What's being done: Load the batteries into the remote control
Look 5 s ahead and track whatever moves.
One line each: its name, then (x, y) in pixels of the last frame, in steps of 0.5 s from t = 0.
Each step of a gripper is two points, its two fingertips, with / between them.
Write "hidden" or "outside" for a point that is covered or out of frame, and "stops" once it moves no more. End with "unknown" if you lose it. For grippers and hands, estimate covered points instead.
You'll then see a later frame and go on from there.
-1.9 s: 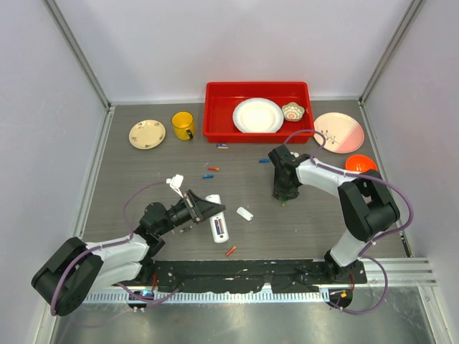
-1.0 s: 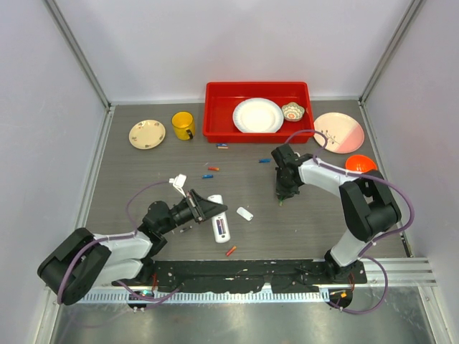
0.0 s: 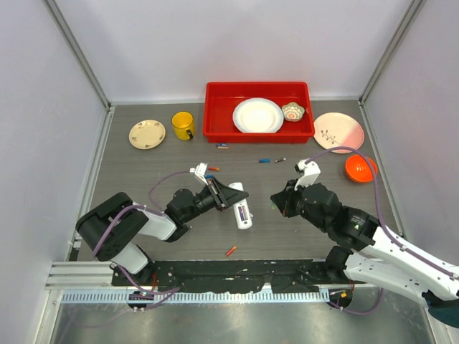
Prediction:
white remote control: (240, 206) (242, 200) (244, 199) (246, 198) (247, 198) (247, 199) (247, 200) (247, 199) (247, 199) (246, 196) (245, 193)
green battery: (273, 204) (263, 206) (252, 205) (252, 204) (252, 204) (251, 205) (251, 206) (251, 206) (252, 205) (251, 202) (250, 200)
robot's left gripper: (246, 194)/(247, 193) (245, 189)/(247, 187) (248, 187)/(249, 185) (252, 186)/(253, 184) (252, 186)/(253, 185) (252, 186)/(253, 185) (252, 189)/(254, 187) (252, 188)/(254, 187) (252, 187)/(254, 186) (252, 186)/(254, 184) (251, 180)/(252, 179)
robot's right gripper: (273, 197)/(274, 197) (262, 198)/(262, 198) (252, 199)/(252, 199) (250, 194)/(251, 194) (252, 195)/(253, 195) (252, 198)/(253, 197) (250, 202)/(253, 200) (249, 202)/(255, 200) (249, 199)/(259, 195) (247, 194)/(266, 189) (249, 196)/(267, 193)

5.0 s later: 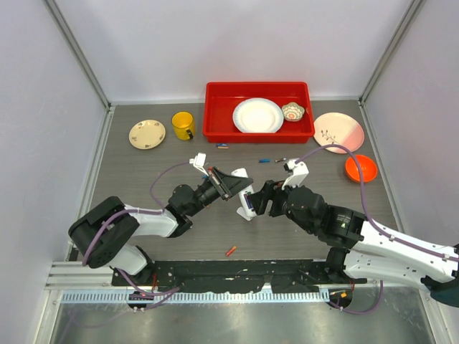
robot's right gripper: (249, 196)/(266, 193) (251, 193)/(269, 191) (251, 193)/(268, 191) (251, 193)/(269, 191) (245, 185)/(258, 189) (244, 189)/(256, 194) (245, 189)/(255, 195) (244, 189)/(253, 195) stops

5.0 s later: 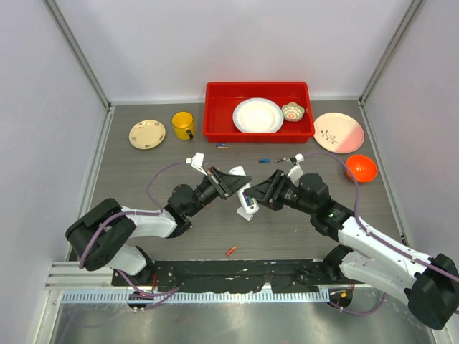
white remote control: (245, 190) (243, 188) (242, 186) (245, 187) (245, 186) (245, 187) (245, 187) (233, 185) (217, 194) (209, 200) (209, 201)
green battery: (250, 199) (248, 196) (248, 194) (249, 195) (248, 194) (248, 194) (248, 194) (237, 192) (221, 201) (214, 208) (214, 209)
robot's left gripper: (248, 176)/(249, 176) (248, 176)/(249, 175) (246, 172)/(247, 171) (249, 174)/(249, 173) (250, 174)/(250, 172) (251, 176)/(251, 174) (251, 176)/(251, 174) (231, 170)/(231, 168) (216, 182)/(215, 181) (215, 187)/(214, 186) (215, 188)/(215, 187)
robot's right gripper: (245, 192)/(250, 197) (245, 192)/(251, 197) (243, 195)/(250, 198) (244, 196)/(250, 198) (247, 195)/(253, 196) (249, 196)/(253, 197) (247, 195)/(257, 196) (261, 185)/(272, 186) (250, 218)/(266, 211) (242, 213)/(255, 204) (244, 220)/(255, 211)

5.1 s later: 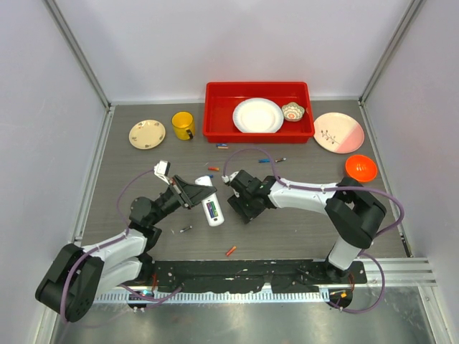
white remote control: (209, 201) (209, 201) (214, 199) (225, 194) (236, 195) (239, 197) (239, 198) (239, 199) (240, 200) stops
green battery: (214, 209) (214, 209) (218, 207) (230, 201) (241, 201) (244, 203) hidden hidden hidden hidden hidden
white battery cover: hidden (245, 214) (250, 210) (263, 200) (259, 199) (248, 202) (244, 204) stops
robot's left gripper: (215, 188)/(215, 187) (215, 188)/(215, 187) (216, 188)/(215, 187) (229, 182)/(230, 181) (239, 181)/(240, 179) (242, 185)/(244, 184) (242, 185)/(244, 184) (244, 187)/(245, 186) (244, 188)/(246, 186) (245, 189)/(247, 188) (248, 188)/(250, 187)
robot's right gripper: (244, 220)/(255, 211) (245, 219)/(253, 213) (250, 217)/(257, 214) (262, 206)/(270, 205) (266, 207)/(273, 204) (250, 212)/(256, 209) stops

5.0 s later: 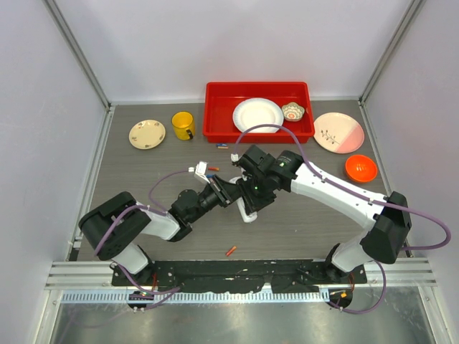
robot's right gripper: (249, 212)/(256, 209) (250, 213)/(257, 210) (249, 212)/(256, 210) (248, 211)/(256, 208) (246, 209)/(257, 206) (244, 207)/(257, 203) (246, 194)/(259, 190) (256, 200)/(272, 197) (248, 208)/(259, 205) (246, 209)/(254, 207) (246, 209)/(252, 208)

